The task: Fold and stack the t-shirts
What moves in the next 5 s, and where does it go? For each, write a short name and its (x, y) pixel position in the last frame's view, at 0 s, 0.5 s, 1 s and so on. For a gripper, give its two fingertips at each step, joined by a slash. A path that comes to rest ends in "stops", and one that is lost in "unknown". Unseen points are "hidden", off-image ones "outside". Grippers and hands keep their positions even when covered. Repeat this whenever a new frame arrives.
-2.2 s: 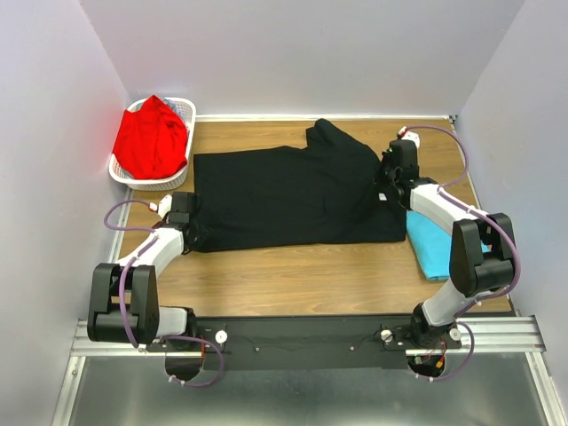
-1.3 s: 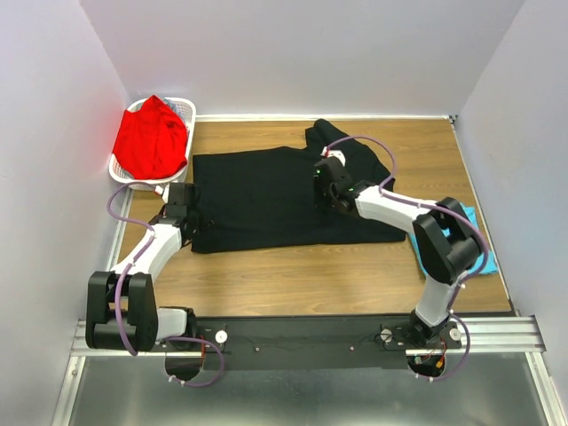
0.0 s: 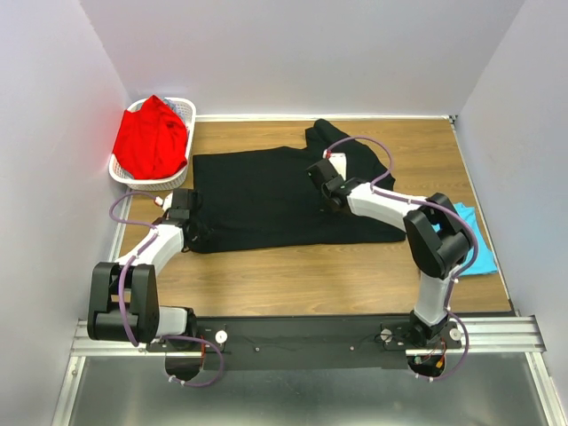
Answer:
robot's left gripper: (204, 239)/(208, 236) (204, 241)/(208, 239) (189, 211)/(196, 204) (193, 221)/(200, 215) (194, 215)/(201, 209) (197, 219)/(202, 214) (198, 215)/(199, 214) (198, 214)/(198, 214) (197, 213)/(197, 213) (197, 211)/(197, 211) (201, 218)/(207, 213)

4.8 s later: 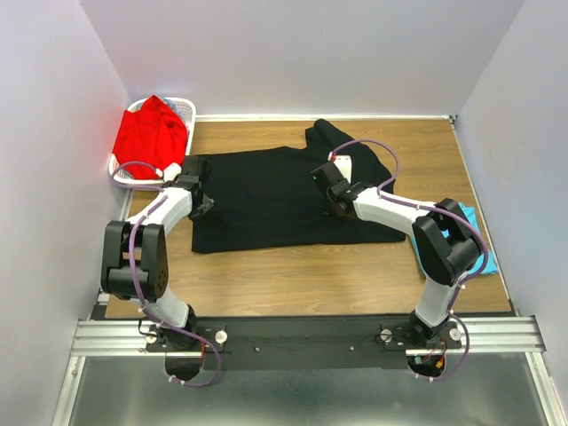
black t-shirt: (299, 193) (299, 193) (299, 193) (299, 193) (299, 193) (299, 193) (296, 190) (297, 201) (296, 211) stops
robot's left gripper: (198, 215)/(204, 210) (203, 219)/(206, 217) (203, 216)/(203, 216) (202, 214)/(202, 214) (196, 209)/(203, 203) (213, 241)/(219, 235) (201, 234)/(204, 230) (199, 245)/(201, 241) (203, 207)/(206, 205) (251, 222)/(254, 221) (265, 233)/(268, 232)
robot's right gripper: (334, 206)/(334, 206) (334, 205)/(334, 205) (334, 206)/(334, 206) (335, 204)/(336, 204) (328, 191)/(350, 193) (334, 220)/(356, 221) (331, 229)/(352, 230) (331, 247)/(350, 251) (331, 215)/(353, 221) (330, 214)/(352, 219) (323, 208)/(344, 212)

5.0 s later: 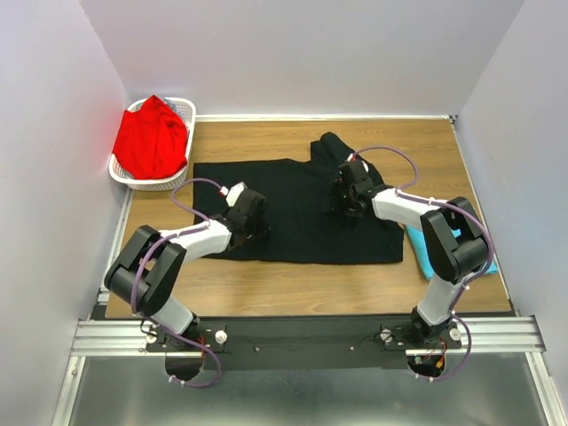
black t-shirt: (299, 207) (300, 219) stops
robot's left gripper: (264, 232)/(267, 231) (258, 250)/(261, 248) (229, 193)/(234, 190) (220, 171)/(225, 169) (217, 171)/(222, 168) (215, 174)/(220, 172) (209, 170)/(214, 168) (207, 170)/(212, 167) (204, 169)/(209, 167) (200, 172)/(205, 169) (200, 168)/(206, 165)
robot's right gripper: (323, 208)/(344, 212) (334, 224)/(355, 229) (338, 173)/(360, 180) (345, 146)/(360, 150) (338, 154)/(350, 156) (352, 157)/(353, 157) (364, 158)/(364, 158) (369, 159)/(369, 159) stops

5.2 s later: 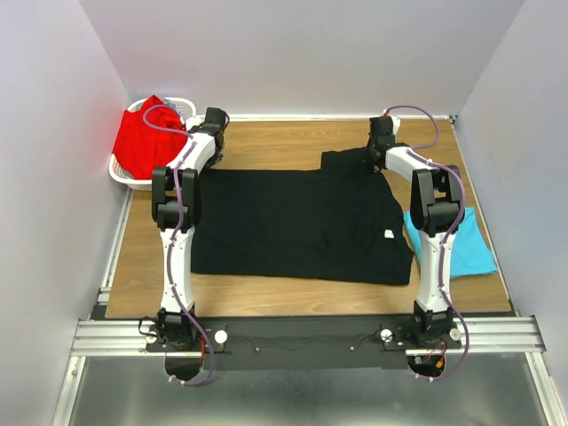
black t-shirt: (303, 220) (303, 220) (302, 220) (301, 217) (300, 218) (300, 221) (301, 229) (302, 232) stops
robot's left gripper: (200, 170)/(206, 166) (203, 168)/(203, 168) (203, 165)/(203, 165) (202, 161)/(202, 161) (202, 161)/(202, 161) (200, 174)/(200, 174) (197, 191)/(197, 191) (197, 199)/(197, 199) (198, 205)/(198, 205) (198, 205)/(198, 205) (194, 209)/(194, 209)
robot's right gripper: (371, 160)/(371, 160) (369, 159)/(369, 159) (367, 154)/(367, 154) (367, 144)/(367, 144) (373, 136)/(373, 136) (379, 160)/(379, 160) (386, 186)/(386, 186) (386, 203)/(386, 203) (386, 213)/(386, 213) (386, 221)/(386, 221) (386, 228)/(386, 228)

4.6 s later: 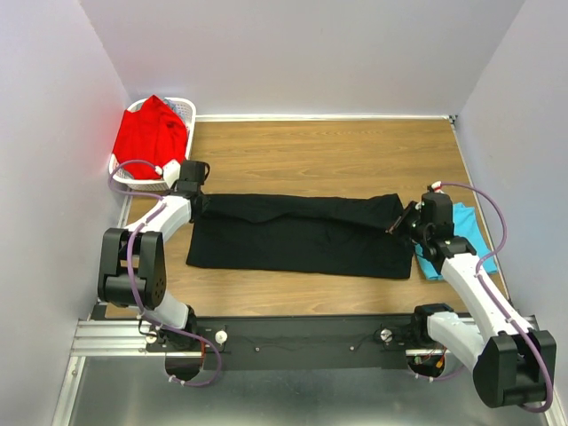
robot's left gripper: (198, 207)/(198, 207) (194, 209)/(194, 209) (194, 205)/(197, 203) (218, 195)/(222, 194) (228, 196)/(231, 195) (229, 197)/(232, 195) (231, 198)/(234, 197) (234, 199)/(237, 198) (237, 201)/(240, 200) stops
robot's right gripper: (386, 224)/(386, 224) (386, 229)/(386, 229) (376, 217)/(388, 225) (341, 194)/(355, 198) (339, 200)/(346, 201) (342, 204)/(342, 204) (336, 211)/(336, 211) (331, 243)/(331, 243) (325, 242)/(330, 242) (321, 247)/(328, 247) (324, 249)/(329, 249)

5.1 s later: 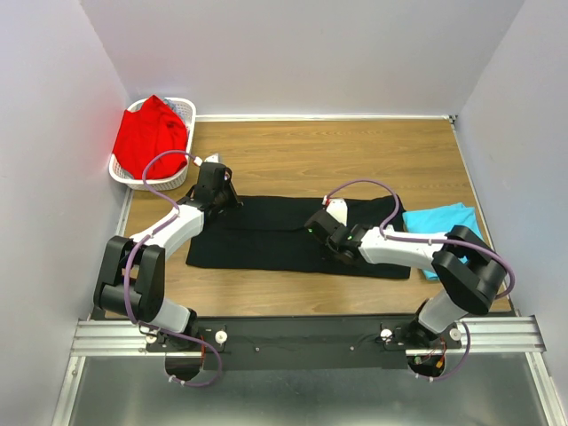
robot's left gripper: (238, 203)/(241, 202) (238, 203)/(241, 202) (238, 203)/(241, 202) (239, 203)/(242, 202) (244, 203)/(247, 202) (244, 204)/(247, 202) (244, 204)/(247, 203) (244, 205)/(247, 204) (219, 213)/(222, 211) (207, 220)/(209, 218) (208, 221)/(211, 218)
robot's right gripper: (326, 249)/(328, 249) (321, 239)/(321, 239) (320, 246)/(320, 246) (353, 210)/(367, 214) (386, 213)/(395, 218) (383, 216)/(388, 219) (389, 216)/(389, 216) (390, 231)/(390, 231) (388, 229)/(392, 232) (375, 220)/(382, 223) (384, 223)/(390, 226)

